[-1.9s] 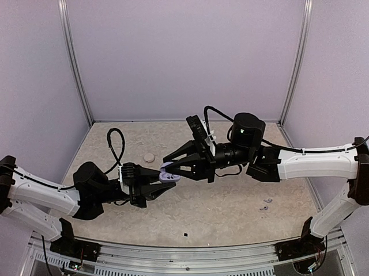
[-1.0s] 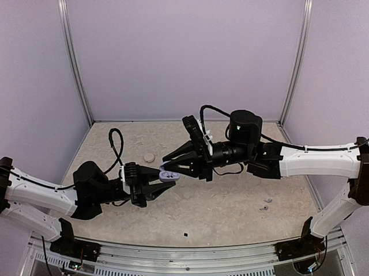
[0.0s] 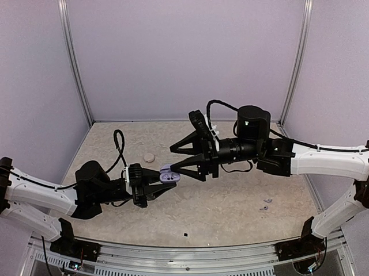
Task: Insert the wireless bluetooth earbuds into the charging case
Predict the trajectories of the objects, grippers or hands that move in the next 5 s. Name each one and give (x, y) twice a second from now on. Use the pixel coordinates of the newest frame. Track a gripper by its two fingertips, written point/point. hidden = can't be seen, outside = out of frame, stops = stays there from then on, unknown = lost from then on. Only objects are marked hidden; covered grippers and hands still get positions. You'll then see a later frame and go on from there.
lavender charging case: (170, 174) (169, 172) (166, 173) (165, 174) (166, 175) (167, 177) (168, 178) (166, 178) (164, 178) stops
lavender earbud: (264, 208) (264, 208) (264, 208) (264, 208) (261, 209) (259, 208) hidden hidden hidden (234, 202) hidden
robot's left gripper: (173, 175)/(175, 183) (173, 174)/(174, 182) (170, 176)/(171, 183) (169, 176)/(170, 184) (170, 178)/(171, 186) (171, 179)/(173, 186) (171, 181)/(173, 188) (170, 181)/(171, 188) (169, 181)/(170, 188) (166, 179)/(167, 186) (165, 178)/(167, 185)
robot's right gripper: (172, 167)/(172, 149) (225, 158)/(235, 154) (252, 197)/(264, 199) (257, 201)/(270, 204) (256, 203)/(266, 205) (239, 195)/(248, 196) (250, 198)/(262, 198) (253, 207)/(263, 207) (245, 200)/(250, 200) (208, 194)/(215, 193) (227, 191)/(236, 189)

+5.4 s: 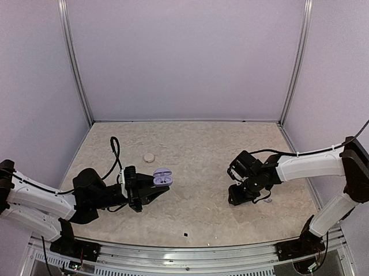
lavender charging case: (163, 177) (162, 177) (162, 176) (162, 177) (163, 179) (166, 177) (168, 173) (167, 170) (159, 166) (149, 161) (144, 159)
lavender earbud: hidden hidden (219, 214) (215, 203) (210, 171) (198, 158) (191, 183) (193, 211) (189, 216) hidden hidden
robot's left gripper: (166, 180)/(168, 187) (166, 179)/(168, 186) (166, 179)/(167, 186) (165, 180)/(166, 188) (166, 180)/(168, 187) (170, 180)/(171, 187) (173, 176)/(174, 183) (172, 171)/(173, 178) (164, 170)/(166, 175) (151, 164)/(153, 168) (147, 163)/(150, 167)
robot's right gripper: (230, 201)/(238, 199) (224, 202)/(230, 199) (218, 205)/(220, 204) (214, 208)/(215, 206) (206, 166)/(208, 165) (198, 147)/(199, 144) (180, 159)/(180, 157) (186, 163)/(193, 150) (205, 187)/(211, 178) (184, 212)/(185, 201) (185, 222)/(185, 210)

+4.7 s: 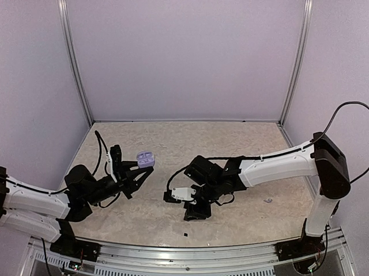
robot's right gripper: (186, 219)/(186, 207) (187, 223)/(186, 213) (186, 213)/(186, 207) (199, 208)/(201, 204) (209, 211)/(214, 204) stops

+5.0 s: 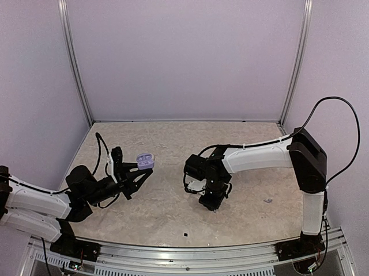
lavender charging case: (145, 161) (145, 161) (149, 160) (155, 159) (160, 161) (163, 163) (163, 164) (164, 166) stops
lavender earbud: (214, 210) (214, 210) (197, 194) (176, 174) (163, 162) hidden hidden hidden hidden hidden (163, 168)
robot's left gripper: (148, 165)/(151, 169) (148, 165)/(151, 169) (150, 165)/(152, 170) (159, 161)/(161, 166) (166, 166)/(168, 171) (167, 167)/(169, 173) (167, 168)/(169, 173) (168, 170)/(170, 175) stops
robot's right gripper: (210, 209)/(213, 205) (210, 209)/(211, 206) (199, 179)/(200, 176) (173, 160)/(175, 155) (161, 164)/(162, 159) (160, 163)/(161, 158) (161, 164)/(162, 159) (160, 166)/(160, 162) (157, 173)/(159, 162) (158, 177)/(160, 163) (166, 166)/(169, 155)

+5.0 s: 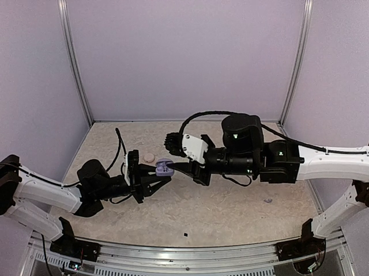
lavender charging case: (165, 167) (164, 166) (165, 167) (164, 166) (163, 165) (162, 164) (159, 163) (155, 162) stops
lavender earbud: (163, 168) (160, 167) (161, 168) (160, 167) (159, 166) (159, 166) (156, 164) (152, 164) stops
lavender earbud: (268, 201) (268, 201) (268, 201) (268, 201) (268, 201) (268, 201) (241, 193) hidden (211, 204) hidden hidden
robot's left gripper: (168, 171)/(170, 177) (167, 169)/(169, 175) (168, 170)/(169, 176) (167, 169)/(168, 175) (166, 169)/(168, 174) (166, 168)/(167, 174) (163, 167)/(165, 173) (159, 166)/(161, 171) stops
robot's right gripper: (168, 164)/(172, 152) (225, 161)/(234, 156) (255, 195)/(267, 198) (267, 192)/(279, 198) (267, 195)/(277, 200) (266, 197)/(272, 200) (241, 190)/(243, 190) (211, 200)/(214, 198) (204, 198)/(211, 191) (207, 207)/(217, 198) (213, 205)/(220, 197)

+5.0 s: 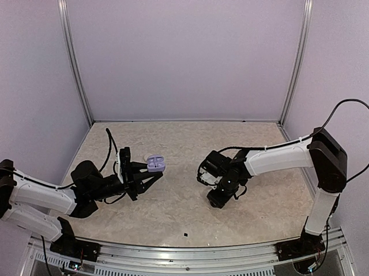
lavender earbud: hidden (212, 202) hidden hidden hidden (211, 200) (200, 169) (189, 145) (175, 152) (161, 156) (157, 152)
robot's right gripper: (213, 205)/(220, 198) (207, 200)/(212, 192) (210, 204)/(212, 200) (206, 203)/(210, 198) (206, 204)/(210, 199) (207, 202)/(209, 200) (195, 169)/(197, 167) (187, 144)/(188, 140) (172, 159)/(171, 155) (161, 159)/(161, 154) (157, 152)/(158, 148)

